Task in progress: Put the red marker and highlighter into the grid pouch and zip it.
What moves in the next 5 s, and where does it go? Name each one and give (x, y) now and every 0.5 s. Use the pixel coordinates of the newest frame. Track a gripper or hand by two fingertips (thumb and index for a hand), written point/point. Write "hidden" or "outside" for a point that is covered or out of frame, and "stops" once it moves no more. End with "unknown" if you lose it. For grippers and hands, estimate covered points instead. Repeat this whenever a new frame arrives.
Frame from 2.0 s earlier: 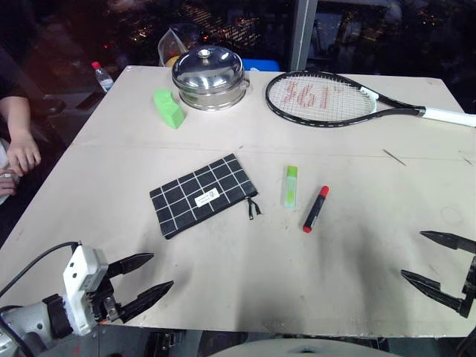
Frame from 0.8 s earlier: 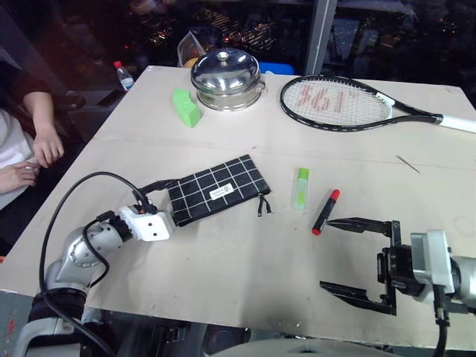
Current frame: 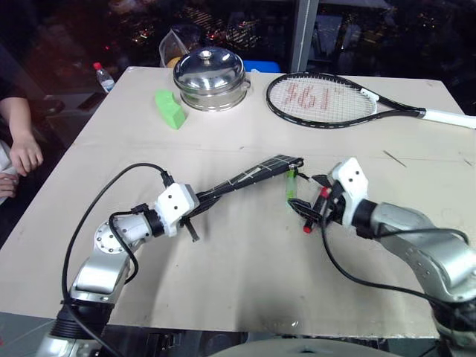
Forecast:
black grid pouch: (251, 177) (253, 177) (260, 177) (270, 169) (279, 160) (282, 153) (278, 153) (263, 157) (242, 159) (231, 161) (240, 161)
green highlighter: (291, 187) (291, 187) (291, 187) (291, 187) (291, 187) (291, 187) (291, 187) (291, 187) (291, 187) (290, 183) (284, 164)
left gripper: (219, 192)/(221, 197) (224, 196)/(225, 200) (230, 193)/(231, 197) (239, 183)/(240, 188) (244, 176)/(246, 181) (247, 171)/(249, 176) (245, 172)/(247, 177) (231, 173)/(232, 178) (211, 176)/(213, 181) (200, 177)/(202, 182) (206, 176)/(207, 182)
right gripper: (310, 177)/(288, 201) (290, 176)/(284, 178) (284, 178)/(281, 181) (283, 178)/(277, 184) (285, 176)/(277, 185) (290, 162)/(283, 173) (287, 144)/(281, 174) (285, 162)/(277, 178) (292, 178)/(277, 188) (294, 183)/(280, 189) (288, 163)/(284, 169)
hand on the left: (16, 176)/(19, 180) (14, 178)/(16, 183) (15, 177)/(16, 184) (16, 178)/(14, 185) (15, 179)/(15, 185) (14, 180)/(15, 185) (13, 180)/(14, 186) (14, 179)/(15, 184) (13, 180)/(13, 185) (12, 181)/(12, 186) (12, 183)/(11, 188)

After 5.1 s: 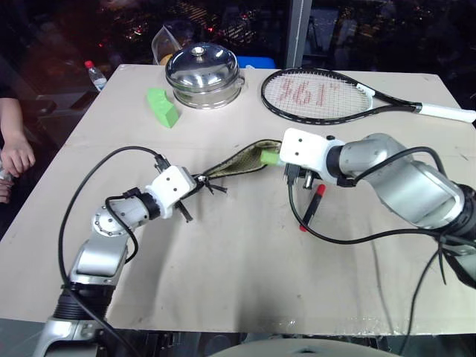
black grid pouch: (242, 161) (269, 167) (280, 162) (282, 166) (289, 169) (301, 167) (306, 159) (313, 156) (315, 153) (311, 162) (306, 172)
green highlighter: (283, 160) (268, 172) (283, 161) (285, 163) hidden hidden hidden hidden hidden hidden hidden
red and black marker: (312, 208) (315, 208) (313, 207) (317, 209) hidden hidden (305, 160) (313, 158) (319, 156) (317, 164) hidden
left gripper: (207, 176)/(208, 181) (240, 179)/(242, 184) (252, 163)/(252, 168) (251, 164)/(251, 169) (259, 165)/(260, 170) (275, 163)/(276, 168) (277, 160)/(278, 165) (275, 154)/(276, 159) (275, 158)/(277, 164) (268, 166)/(271, 173) (247, 174)/(255, 190)
right gripper: (286, 158)/(285, 165) (269, 166)/(268, 176) (303, 178)/(314, 210) (313, 200)/(323, 217) (312, 192)/(316, 200) (306, 167)/(306, 175) (294, 170)/(287, 185) (289, 183)/(277, 203) (261, 168)/(258, 172) (273, 165)/(269, 171) (325, 181)/(312, 196)
hand on the left: (12, 183)/(10, 188) (19, 174)/(16, 184) (14, 177)/(10, 189) (14, 178)/(11, 190) (13, 179)/(11, 191) (13, 178)/(10, 190) (16, 176)/(12, 189) stops

